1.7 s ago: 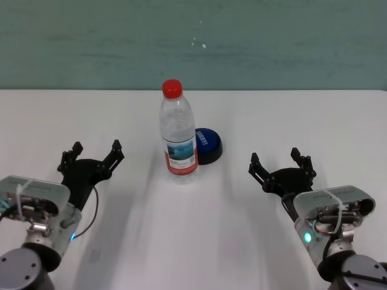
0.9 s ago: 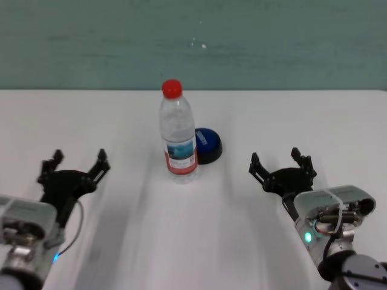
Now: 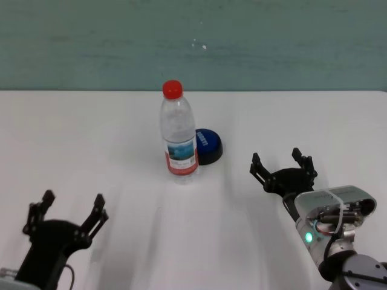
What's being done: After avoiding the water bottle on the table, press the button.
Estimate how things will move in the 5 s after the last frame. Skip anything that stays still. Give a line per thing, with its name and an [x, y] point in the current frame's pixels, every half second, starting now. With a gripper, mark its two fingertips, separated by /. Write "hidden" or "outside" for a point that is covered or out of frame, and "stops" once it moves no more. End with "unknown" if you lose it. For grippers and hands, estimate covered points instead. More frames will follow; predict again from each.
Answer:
robot's left gripper: [49, 180]/[97, 191] [86, 168]/[127, 184] [116, 157]/[152, 178] [122, 154]/[158, 175] [122, 154]/[158, 175] [115, 161]/[152, 183] [87, 168]/[125, 192] [50, 163]/[89, 188] [36, 140]/[74, 162] [52, 121]/[87, 142] [74, 110]/[105, 132]

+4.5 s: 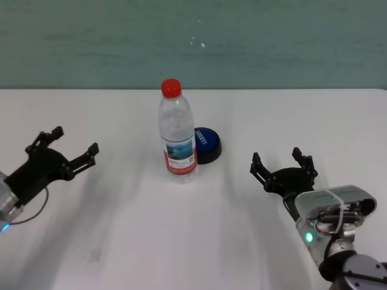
robot's left gripper: [52, 121]/[87, 142] [74, 110]/[105, 132] [97, 107]/[125, 129] [107, 108]/[134, 129] [107, 106]/[134, 128] [103, 106]/[132, 128] [103, 105]/[132, 127] [98, 103]/[129, 124] [98, 107]/[131, 129] [109, 124]/[144, 145] [116, 138]/[153, 156]

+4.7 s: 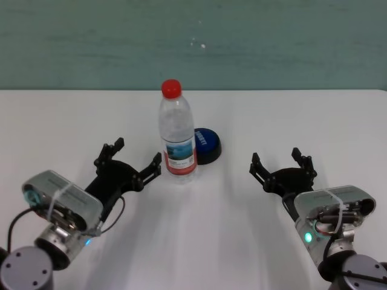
robot's left gripper: [114, 131]/[150, 151] [114, 140]/[151, 158] [108, 142]/[145, 159] [116, 145]/[154, 164] [124, 158]/[163, 179] [124, 175]/[163, 196] [112, 182]/[152, 203] [90, 185]/[132, 204] [87, 177]/[128, 196] [95, 171]/[134, 190] [97, 171]/[136, 190]

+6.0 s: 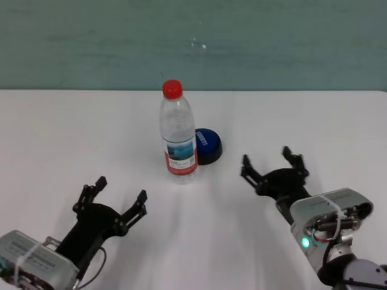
robot's right gripper: [244, 150]/[282, 143] [228, 161]/[265, 146] [228, 177]/[261, 157] [231, 187]/[262, 164] [233, 195]/[263, 169] [244, 195]/[273, 167] [255, 193]/[284, 166] [266, 186]/[296, 160] [280, 177]/[312, 154] [282, 172]/[313, 149] [270, 147]/[301, 126]

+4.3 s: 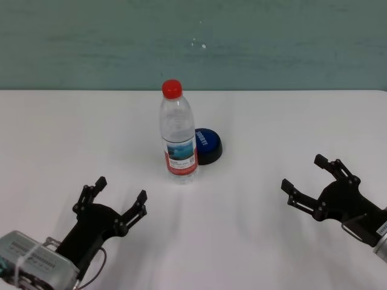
robot's right gripper: [282, 176]/[314, 153] [277, 158]/[308, 137] [258, 134]/[288, 113] [247, 123]/[275, 104] [239, 121]/[267, 103] [232, 120]/[259, 102] [225, 120]/[251, 102] [218, 120]/[244, 102] [216, 119]/[242, 102] [211, 122]/[236, 105] [209, 128]/[234, 111]

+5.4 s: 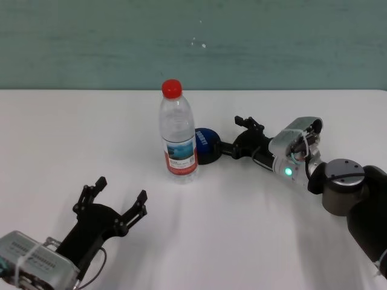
robot's right gripper: [209, 132]/[234, 115] [209, 133]/[233, 115] [208, 124]/[232, 106] [211, 109]/[237, 90] [230, 105]/[258, 86] [256, 110]/[286, 90] [268, 122]/[300, 103] [270, 133]/[304, 115] [266, 142]/[300, 125] [258, 151]/[292, 135] [246, 162]/[278, 145]

